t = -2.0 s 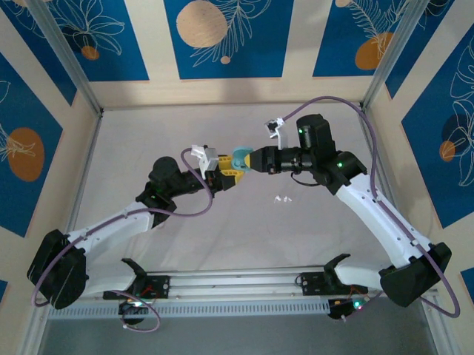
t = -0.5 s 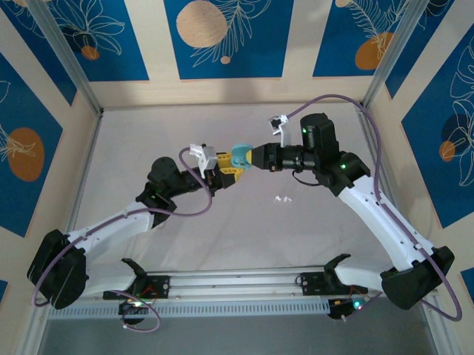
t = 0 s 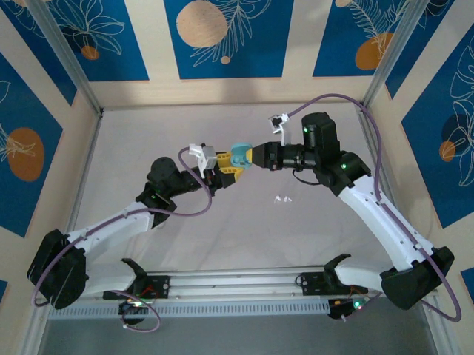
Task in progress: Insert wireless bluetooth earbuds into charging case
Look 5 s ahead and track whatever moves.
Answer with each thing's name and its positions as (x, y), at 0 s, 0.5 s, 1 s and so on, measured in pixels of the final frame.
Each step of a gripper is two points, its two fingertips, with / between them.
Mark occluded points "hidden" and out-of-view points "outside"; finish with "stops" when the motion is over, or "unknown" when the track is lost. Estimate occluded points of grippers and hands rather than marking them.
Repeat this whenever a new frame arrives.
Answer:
robot's right gripper: (253, 146)/(257, 146) (253, 144)/(256, 145) (249, 149)/(253, 148) (251, 148)/(256, 148) (251, 148)/(258, 147) (253, 147)/(258, 146) (251, 148)/(255, 148) (249, 147)/(253, 147) (253, 145)/(259, 145) (262, 131)/(270, 133) (249, 125)/(258, 129)

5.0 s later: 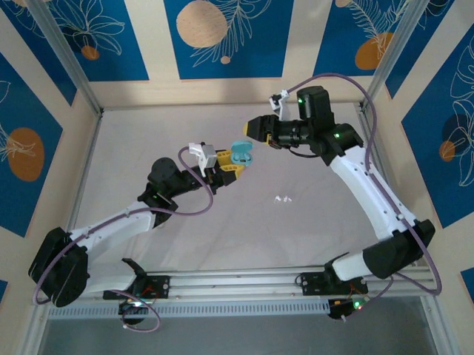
teal charging case: (241, 154) (241, 157) (241, 157) (242, 154) (246, 152) (273, 155) (259, 163) (256, 170) stops
robot's left gripper: (239, 155)/(243, 163) (239, 155)/(243, 162) (239, 154)/(243, 161) (240, 151)/(243, 159) (239, 148)/(246, 163) (222, 145)/(237, 161) (202, 159)/(221, 169) (191, 168)/(211, 175) (174, 175)/(195, 177) (148, 213)/(170, 208) (150, 218)/(169, 215)
robot's right gripper: (249, 125)/(258, 129) (250, 138)/(258, 142) (247, 146)/(254, 151) (243, 145)/(247, 152) (249, 144)/(251, 148) (278, 151)/(281, 155) (265, 159)/(268, 163) (261, 167)/(267, 171) (266, 165)/(277, 170) (267, 154)/(280, 159) (266, 161)/(279, 166)

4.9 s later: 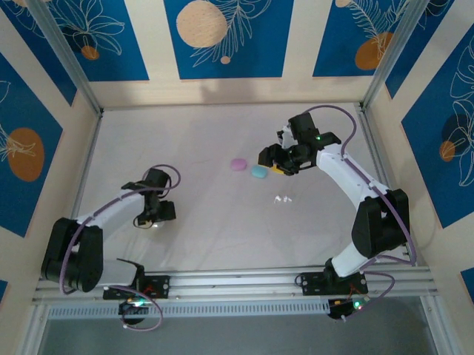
white charging case: (158, 219) (158, 219) hidden hidden hidden (245, 195) (246, 192) (245, 188) (253, 175) (251, 162) (246, 158)
robot's left gripper: (149, 217)/(168, 214) (156, 219)/(168, 217) (185, 203)/(195, 205) (238, 198)/(244, 206) (244, 194)/(248, 204) (244, 190)/(248, 200) (245, 187)/(249, 198) (243, 189)/(248, 199) (229, 169)/(240, 189) (237, 156)/(239, 166) (240, 151)/(240, 161)
robot's right gripper: (266, 161)/(279, 166) (266, 161)/(279, 166) (276, 169)/(288, 176) (291, 171)/(300, 180) (271, 172)/(279, 177) (254, 183)/(261, 186) (248, 190)/(255, 191) (248, 190)/(251, 190) (258, 169)/(260, 169) (257, 154)/(258, 151) (251, 149)/(253, 147)

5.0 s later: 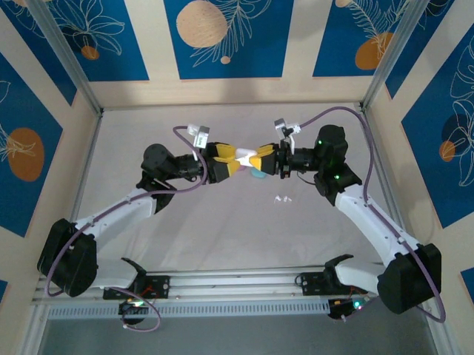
robot's left gripper: (240, 151)/(240, 161) (244, 153)/(244, 159) (242, 153)/(242, 157) (238, 153)/(240, 157) (237, 152)/(238, 156) (237, 154)/(239, 159) (240, 160)/(241, 164) (240, 160)/(243, 173) (243, 161)/(245, 172) (243, 161)/(245, 170) (244, 162)/(245, 166)
robot's right gripper: (252, 149)/(253, 147) (249, 148)/(250, 146) (249, 148)/(250, 144) (248, 148)/(251, 144) (246, 149)/(251, 146) (247, 152)/(249, 148) (244, 156)/(246, 151) (247, 156)/(248, 152) stops

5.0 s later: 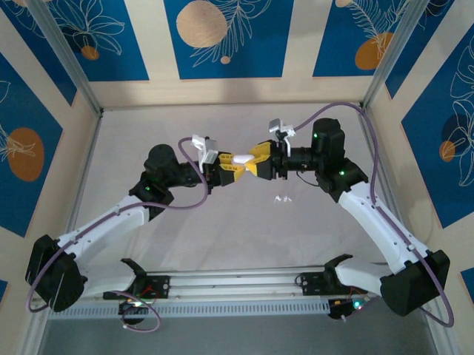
white charging case: (243, 162) (241, 159) (235, 159) stops
robot's left gripper: (243, 162)/(245, 166) (242, 162)/(243, 166) (234, 162)/(236, 167) stops
robot's right gripper: (249, 153)/(253, 145) (252, 142)/(258, 137) (290, 130)/(297, 131) (291, 181)/(298, 185) (287, 187)/(297, 190) (287, 189)/(296, 192) (286, 193)/(296, 197) (284, 199)/(294, 202) (286, 198)/(295, 200) (289, 198)/(296, 199) (292, 199)/(298, 200)

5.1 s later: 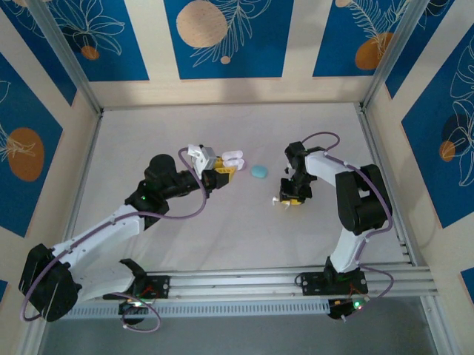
white earbud: (287, 203) (287, 203) (288, 203) hidden hidden hidden hidden hidden hidden (241, 160) (241, 160)
robot's right gripper: (292, 200)/(299, 200) (291, 198)/(300, 199) (292, 199)/(299, 200) (292, 194)/(298, 194) (275, 156)/(281, 155) (259, 140)/(266, 137) (254, 141)/(260, 138) (251, 145)/(257, 141) (248, 150)/(254, 147) (247, 151)/(259, 145) (255, 145)/(264, 142)

